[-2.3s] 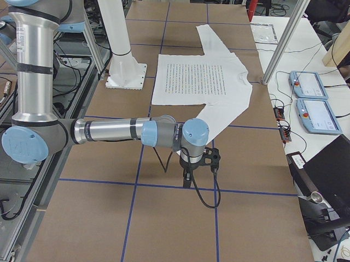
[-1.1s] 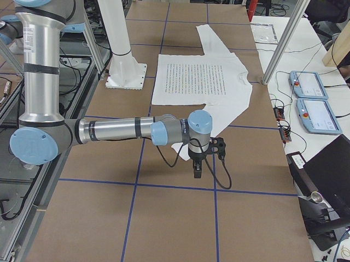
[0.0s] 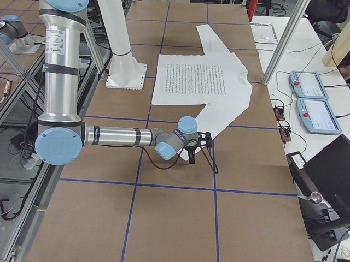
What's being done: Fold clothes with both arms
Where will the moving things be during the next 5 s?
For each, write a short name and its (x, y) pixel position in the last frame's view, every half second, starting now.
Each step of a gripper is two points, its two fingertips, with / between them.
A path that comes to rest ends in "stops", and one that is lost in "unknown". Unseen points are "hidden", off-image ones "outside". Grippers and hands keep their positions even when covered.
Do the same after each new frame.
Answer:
white long-sleeved shirt: (205, 87) (205, 87) (205, 87) (205, 87) (205, 87) (205, 87) (205, 87) (205, 86) (205, 83) (205, 80) (205, 79)
robot's right gripper: (193, 146)/(193, 161) (184, 142)/(185, 156) (183, 144)/(183, 158) (183, 147)/(183, 160) (183, 150)/(183, 160) (184, 152)/(184, 158) (187, 151)/(187, 151) (194, 131)/(194, 131) (212, 94)/(212, 94) (224, 63)/(224, 63) (223, 38)/(223, 38)

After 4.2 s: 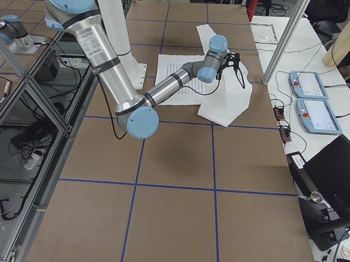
robot's left gripper: outside outside outside outside outside outside outside/(205, 2) (206, 4)/(205, 9) (204, 13)/(205, 16) (202, 20)/(203, 25) (202, 23)/(203, 27)
robot's right gripper: (219, 77)/(219, 78) (227, 48)/(227, 48) (217, 36)/(217, 37) (214, 44)/(214, 44) (213, 50)/(213, 50) (213, 44)/(214, 49) (213, 39)/(214, 49) (217, 47)/(217, 57) (219, 66)/(222, 75) (221, 82)/(225, 91) (218, 83)/(222, 93)

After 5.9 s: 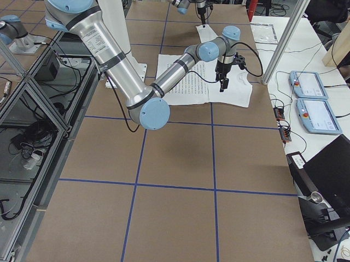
robot's left gripper: (202, 24)/(203, 28) (202, 26)/(203, 28) (203, 27)/(203, 28) (203, 28)/(203, 28) (206, 29)/(206, 29) (215, 32)/(215, 32) (220, 42)/(221, 42) (218, 46)/(218, 46) (213, 58)/(213, 58) (205, 76)/(205, 77) (203, 83)/(206, 85)
robot's right gripper: (217, 81)/(221, 92) (217, 81)/(221, 92) (217, 81)/(221, 92) (217, 82)/(221, 92) (214, 88)/(217, 99) (205, 102)/(208, 114) (199, 115)/(201, 128) (198, 117)/(200, 130) (199, 116)/(201, 129) (199, 116)/(201, 129) (200, 114)/(202, 126)

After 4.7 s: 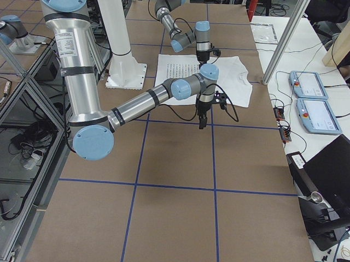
robot's left gripper: (204, 81)/(204, 81) (204, 81)/(207, 84) (202, 69)/(206, 73) (193, 47)/(194, 50) (188, 36)/(188, 39) stops
robot's right gripper: (199, 116)/(201, 129) (201, 112)/(203, 125) (195, 99)/(196, 111) (179, 93)/(177, 104) (161, 98)/(159, 109) (156, 98)/(154, 108) (156, 94)/(154, 103) (156, 97)/(154, 106) (155, 100)/(154, 105) (154, 101)/(154, 101) (156, 96)/(156, 96)

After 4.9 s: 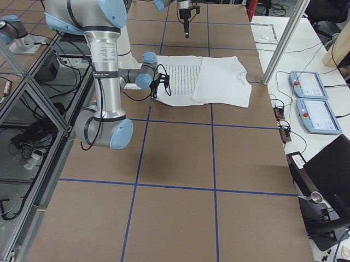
robot's left gripper: (187, 35)/(187, 39) (177, 40)/(179, 43) (163, 50)/(165, 54) (161, 54)/(164, 59) (161, 55)/(163, 59) (158, 56)/(160, 60) (157, 56)/(159, 60) (158, 57)/(159, 60) (158, 59)/(158, 59) (157, 53)/(157, 54) (155, 47)/(155, 47)
robot's right gripper: (156, 96)/(156, 97) (160, 93)/(159, 93) (162, 92)/(162, 92) (162, 90)/(162, 91) (162, 90)/(162, 91) (163, 90)/(162, 91) (163, 90)/(163, 91) (163, 90)/(163, 91) (163, 90)/(163, 91) (163, 88)/(163, 89) (155, 85)/(155, 86)

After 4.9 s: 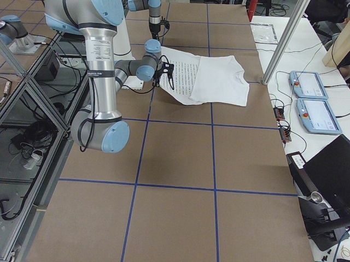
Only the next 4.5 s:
white long-sleeved shirt: (201, 78) (193, 76) (194, 76) (196, 76) (199, 76) (203, 77) stops
robot's left gripper: (155, 48)/(156, 48) (147, 42)/(147, 42) (142, 38)/(142, 38) (160, 32)/(160, 32) (184, 36)/(185, 37) (202, 38)/(202, 38) (211, 46)/(211, 46) (213, 49)/(213, 49) stops
robot's right gripper: (157, 86)/(157, 86) (145, 84)/(145, 84) (141, 79)/(141, 79) (166, 75)/(166, 76) (196, 74)/(196, 75) (213, 79)/(213, 80) (223, 84)/(223, 85) (226, 92)/(226, 93) (227, 90)/(226, 90) (225, 89)/(225, 89)

